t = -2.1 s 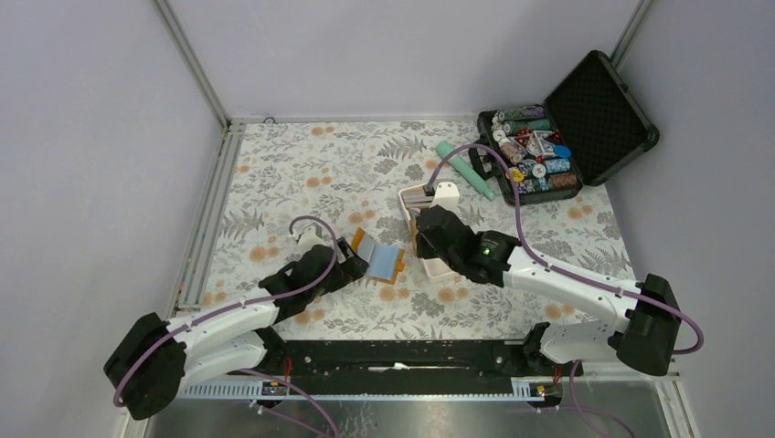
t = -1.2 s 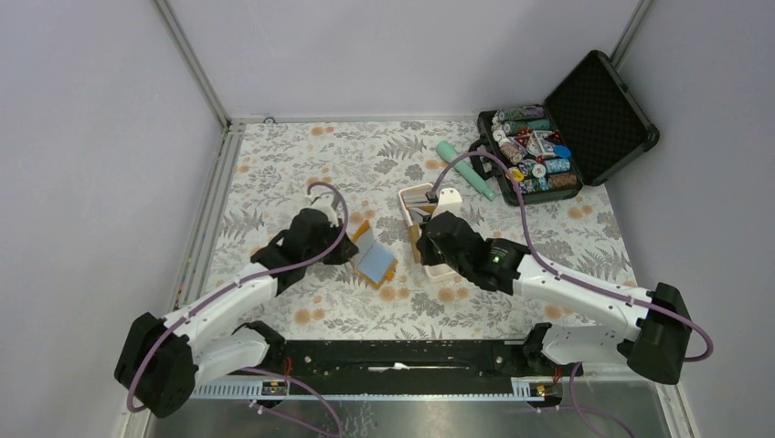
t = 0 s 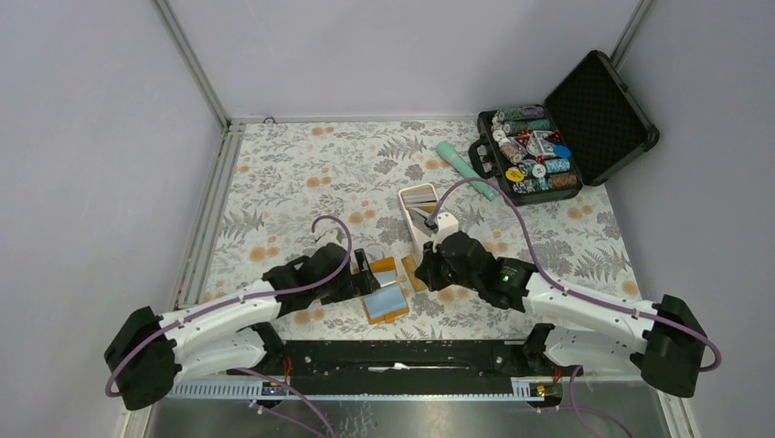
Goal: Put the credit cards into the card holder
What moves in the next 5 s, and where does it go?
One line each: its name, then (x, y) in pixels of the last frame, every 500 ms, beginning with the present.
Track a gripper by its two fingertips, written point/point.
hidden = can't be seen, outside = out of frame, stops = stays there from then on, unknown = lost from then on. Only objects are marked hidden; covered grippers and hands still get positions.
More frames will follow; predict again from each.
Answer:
orange card holder with blue sleeves: (381, 290) (382, 290) (384, 290) (383, 286) (389, 281) stops
gold credit card: (414, 272) (413, 292) (412, 295) (409, 297) (417, 286) (404, 281) (402, 276) stops
robot's left gripper: (347, 292)/(378, 284) (359, 279)/(386, 267) (364, 276)/(391, 263) (373, 260)/(401, 247) (377, 241)/(407, 232) (347, 269)/(376, 258) (351, 283)/(375, 272) (360, 284)/(379, 275) (353, 286)/(370, 278) (354, 288)/(370, 281) (360, 287)/(372, 281)
robot's right gripper: (417, 272)/(417, 272) (417, 291)/(417, 291) (413, 292)/(413, 292) (406, 298)/(406, 298) (424, 284)/(424, 284) (403, 282)/(403, 282) (402, 278)/(402, 278) (399, 272)/(399, 272) (400, 272)/(400, 272) stops

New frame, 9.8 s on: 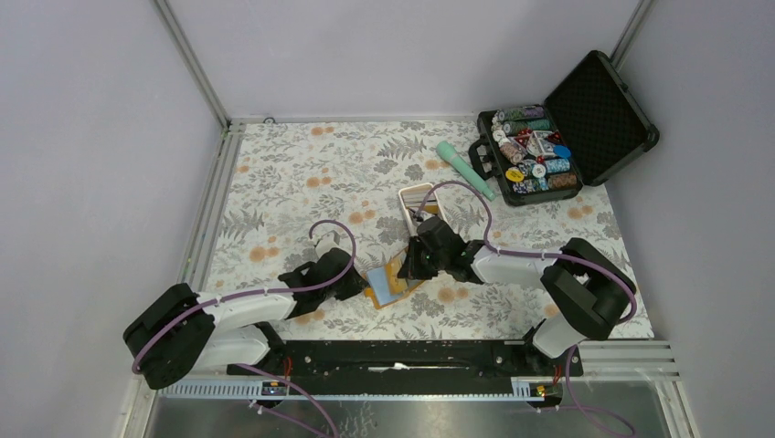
gold credit card: (397, 277) (401, 279) (398, 281) (399, 282) (400, 283) (399, 283) (398, 283) (392, 285) (384, 287) stops

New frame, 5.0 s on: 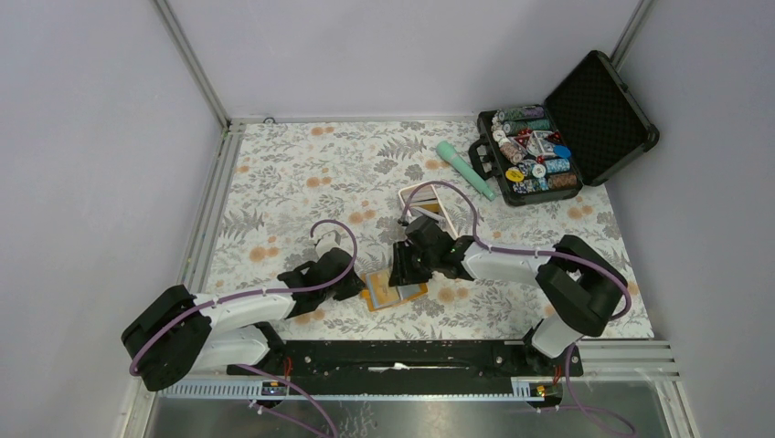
robot's left gripper: (362, 284)/(363, 284) (362, 284)/(362, 284) (361, 284)/(362, 284) (358, 285)/(359, 285) (343, 283)/(353, 280) (355, 281)/(368, 277) (362, 281)/(374, 277) stops
robot's right gripper: (390, 284)/(399, 282) (387, 288)/(394, 286) (381, 291)/(389, 290) (380, 290)/(389, 288) (387, 280)/(399, 277) (398, 284)/(410, 282) (401, 281)/(413, 278) (408, 287)/(408, 287) stops

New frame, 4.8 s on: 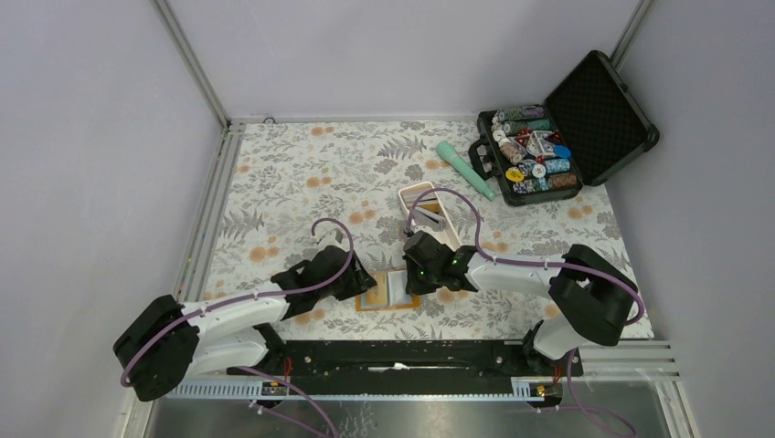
gold credit card: (373, 290) (374, 290) (377, 289) (383, 288) (389, 288) (393, 288) (395, 288) (397, 288) stops
robot's left gripper: (364, 286)/(375, 282) (363, 287)/(374, 282) (366, 285)/(377, 281) (375, 280)/(385, 276) (378, 281)/(388, 277) (378, 282)/(386, 279) (379, 282)/(386, 279) (382, 280)/(385, 279) (385, 278)/(386, 278) stops
robot's right gripper: (408, 290)/(408, 290) (408, 290)/(408, 290) (408, 291)/(408, 291) (407, 292)/(407, 292) (405, 284)/(409, 283) (405, 285)/(417, 283) (392, 288)/(400, 285) (388, 288)/(396, 286) stops

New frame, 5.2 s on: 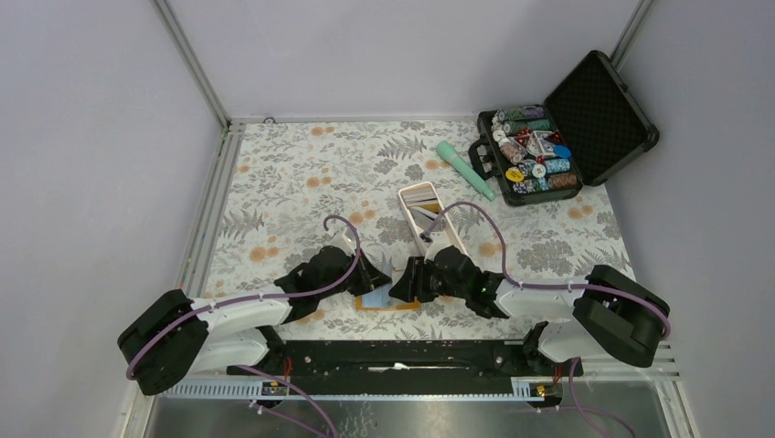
robot's left gripper: (390, 279)/(390, 279) (390, 279)/(391, 279) (389, 280)/(392, 279) (392, 280)/(394, 280) (393, 280)/(394, 280) (386, 281)/(387, 281) (388, 279)/(389, 279) (389, 279)/(390, 279) (387, 280)/(387, 280) (363, 269)/(376, 267) (379, 272)/(392, 270)

